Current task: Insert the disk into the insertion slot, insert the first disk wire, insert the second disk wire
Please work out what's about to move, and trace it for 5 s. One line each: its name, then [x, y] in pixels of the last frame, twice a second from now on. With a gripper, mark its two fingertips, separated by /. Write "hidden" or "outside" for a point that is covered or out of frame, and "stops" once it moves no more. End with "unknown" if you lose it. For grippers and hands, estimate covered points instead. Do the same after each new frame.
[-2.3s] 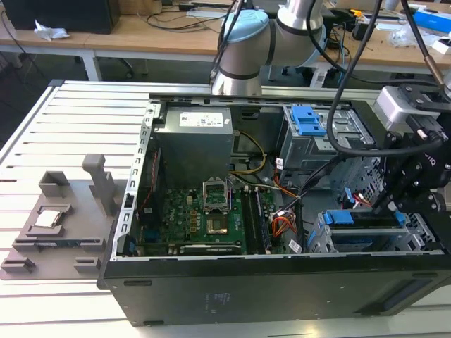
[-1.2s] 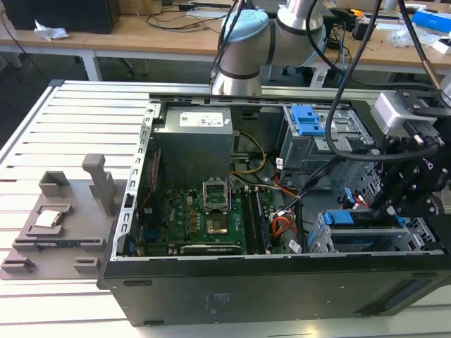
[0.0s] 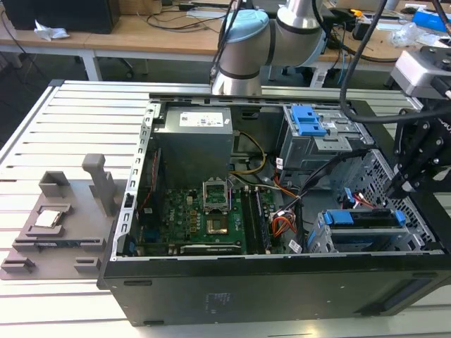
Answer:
gripper: [394, 188]/[398, 194] [398, 188]/[398, 188] [398, 188]/[398, 188] [398, 187]/[398, 188] [398, 187]/[398, 188] [388, 188]/[388, 188] [374, 188]/[374, 188] [366, 188]/[366, 189] [360, 189]/[360, 189] [356, 189]/[356, 190] [354, 188]/[354, 189]

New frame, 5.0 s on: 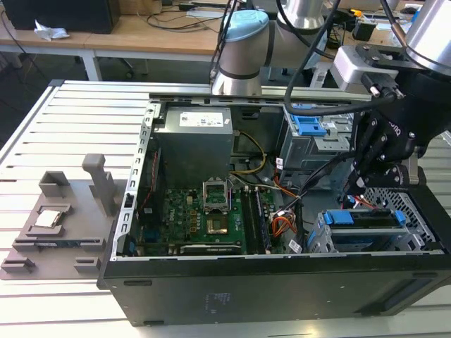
gripper: [354, 188]/[354, 189] [358, 188]/[359, 189] [358, 188]/[359, 190] [356, 182]/[362, 195] [355, 181]/[362, 196] [356, 180]/[360, 195] [357, 180]/[360, 195] [356, 182]/[359, 196] [355, 183]/[358, 198] [354, 185]/[357, 200] [353, 188]/[356, 203]

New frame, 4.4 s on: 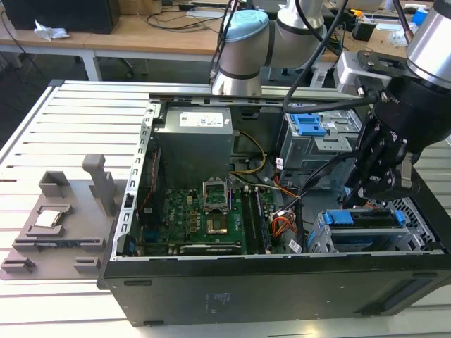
gripper: [354, 185]/[357, 200] [353, 188]/[356, 202] [352, 190]/[355, 205] [351, 191]/[354, 206] [350, 193]/[353, 207] [350, 193]/[353, 207] [350, 197]/[352, 203] [351, 199]/[351, 201] [352, 197]/[352, 199] [354, 194]/[355, 197] [358, 195]/[359, 197]

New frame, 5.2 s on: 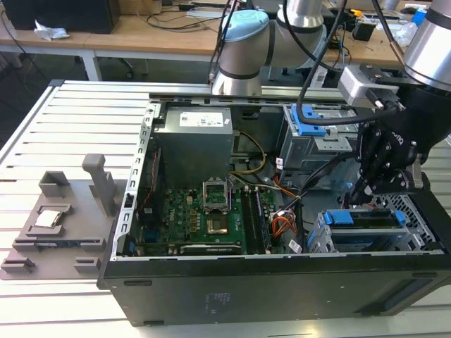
blue SATA cable with black plug: [347, 199] [356, 200] [361, 202] stops
gripper: [360, 195]/[362, 197] [366, 201]/[367, 204] [372, 203]/[373, 206] [373, 204]/[375, 206] [373, 205]/[374, 208] [373, 207]/[374, 209] [372, 204]/[375, 211] [375, 198]/[379, 205] [366, 203]/[366, 204] [364, 207]/[364, 208] [370, 198]/[370, 198]

